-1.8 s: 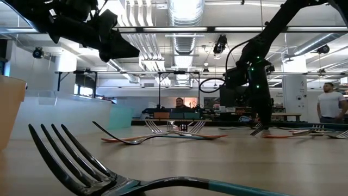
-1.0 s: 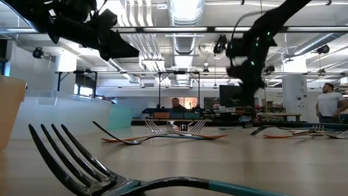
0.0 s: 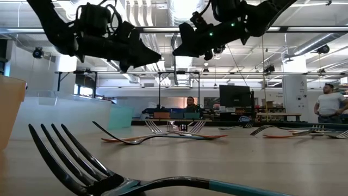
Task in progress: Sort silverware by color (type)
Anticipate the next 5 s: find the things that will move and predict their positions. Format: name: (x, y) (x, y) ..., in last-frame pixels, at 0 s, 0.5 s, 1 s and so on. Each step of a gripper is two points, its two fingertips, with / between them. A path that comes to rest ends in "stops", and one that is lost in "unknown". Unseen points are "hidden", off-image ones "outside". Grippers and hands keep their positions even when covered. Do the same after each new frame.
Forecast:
teal-handled fork: (175, 58) (162, 52) (155, 47) (157, 50) (157, 50) (157, 50) (128, 63) (98, 78) (98, 91) hidden hidden
robot's left gripper: (158, 60)/(161, 57) (160, 64)/(164, 61) (158, 71)/(162, 68) (158, 71)/(160, 70) (159, 70)/(160, 69) (159, 70)/(159, 70) (139, 85)/(139, 85) (86, 91)/(86, 91) (82, 106)/(82, 106) (81, 104)/(81, 106) (86, 97)/(88, 99)
robot's right gripper: (173, 53)/(173, 53) (161, 47)/(161, 47) (154, 43)/(154, 43) (156, 46)/(156, 46) (155, 45)/(155, 45) (155, 45)/(155, 45) (165, 56)/(168, 57) (173, 68)/(176, 68) (175, 71)/(177, 71) (176, 73)/(179, 73) (197, 88)/(200, 88)

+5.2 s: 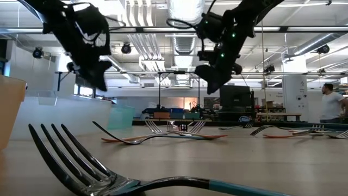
teal-handled fork: (292, 129) (292, 129) (292, 129) (292, 129) (292, 129) (295, 129) (296, 129) (296, 129) (299, 128) (243, 92) (201, 54)
robot's left gripper: (105, 89)/(107, 89) (143, 47)/(143, 45) (142, 51)/(142, 49) (137, 62)/(137, 60) (139, 60)/(139, 58) (139, 60)/(138, 58) (139, 61)/(138, 58) (138, 61)/(138, 59) (138, 61)/(138, 59) (138, 62)/(138, 59) (141, 53)/(140, 50)
robot's right gripper: (210, 93)/(213, 92) (226, 105)/(234, 104) (238, 114)/(248, 114) (242, 126)/(250, 126) (260, 125)/(264, 127) (267, 122)/(270, 124) (281, 111)/(279, 114) (291, 135)/(285, 133) (287, 138)/(287, 138) (231, 92)/(231, 92) (177, 43)/(177, 43)

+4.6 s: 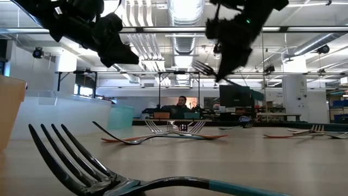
teal-handled fork: (228, 81) (195, 48) (173, 27) (168, 26) (165, 19) (162, 17) (159, 18) (146, 34) (108, 80) hidden hidden
robot's left gripper: (138, 62)/(138, 60) (140, 43)/(139, 40) (145, 42)/(142, 37) (163, 38)/(161, 31) (164, 36)/(163, 29) (165, 32)/(164, 25) (164, 35)/(164, 35) (144, 58)/(144, 58) (91, 93)/(91, 93) (87, 98)/(87, 99) (99, 98)/(101, 98)
robot's right gripper: (215, 80)/(215, 80) (173, 37)/(173, 37) (168, 24)/(168, 24) (161, 20)/(161, 20) (158, 11)/(158, 11) (152, 6)/(152, 6) (152, 6)/(152, 6) (165, 29)/(168, 31) (199, 73)/(202, 74) (212, 82)/(215, 83) (268, 93)/(270, 91)

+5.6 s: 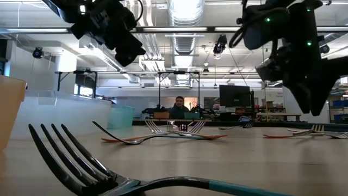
light orange-handled fork: (309, 131) (306, 131) (303, 131) (281, 117) (254, 100) (237, 46) (208, 5) (203, 7) (197, 9) stops
orange-handled fork: (309, 136) (309, 136) (309, 136) (304, 135) (298, 135) (299, 135) (308, 136) stops
orange-handled fork: (318, 132) (318, 132) (318, 132) (323, 132) (329, 132) stops
robot's left gripper: (144, 53)/(141, 47) (145, 56)/(143, 51) (145, 56)/(143, 51) (145, 56)/(143, 51) (145, 56)/(143, 51) (145, 56)/(143, 51) (150, 23)/(143, 17) (173, 22)/(169, 16) (168, 15)/(158, 6) (193, 25)/(188, 16) (196, 36)/(194, 30)
robot's right gripper: (318, 113)/(310, 112) (313, 130)/(303, 129) (305, 137)/(297, 135) (297, 135)/(296, 135) (251, 97)/(250, 97) (234, 45)/(234, 45) outside (189, 7)/(190, 7) (192, 1)/(192, 1) (193, 4)/(193, 4) (193, 5)/(193, 5)

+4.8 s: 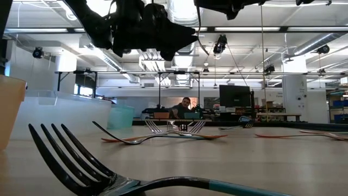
light orange-handled fork: (198, 11) (198, 12) (198, 14) (197, 16) (146, 43) (86, 68) (42, 79) hidden hidden hidden hidden
robot's left gripper: (196, 37)/(194, 31) (198, 25)/(196, 18) (201, 11)/(201, 11) (201, 13)/(201, 13) (150, 61)/(150, 61) (66, 68)/(66, 68) (38, 82)/(38, 82) (31, 95)/(31, 95) (30, 92)/(28, 89) (114, 38)/(113, 31) (119, 33)/(116, 27)
robot's right gripper: (193, 4)/(193, 5) (193, 6)/(193, 7) (193, 7)/(194, 7) (192, 2)/(194, 6) outside/(206, 4) (209, 29)/(211, 33) (221, 54)/(223, 57) (224, 58)/(226, 61) (244, 74)/(246, 76) (302, 102)/(308, 103) outside

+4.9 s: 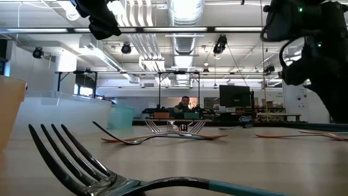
orange-handled fork: (308, 136) (309, 135) (309, 135) (309, 135) (309, 135) (302, 135) (294, 135) stops
orange-handled fork: hidden hidden hidden hidden hidden hidden (299, 110) (242, 66) (216, 45) (211, 41) (206, 37)
robot's left gripper: (119, 33)/(116, 27) (118, 34)/(115, 28) (117, 35)/(114, 29) (113, 39)/(109, 33) (110, 43)/(106, 37) (106, 60)/(101, 55) (123, 49)/(119, 45) (163, 11)/(162, 6) (195, 31)/(197, 27) (195, 29)/(199, 25) (194, 18)/(199, 13)
robot's right gripper: (346, 122)/outside outside outside (345, 130)/outside outside outside (318, 119)/(318, 119) (230, 57)/(230, 57) (212, 56)/(213, 56) (210, 53)/(210, 53) (204, 43)/(204, 43)

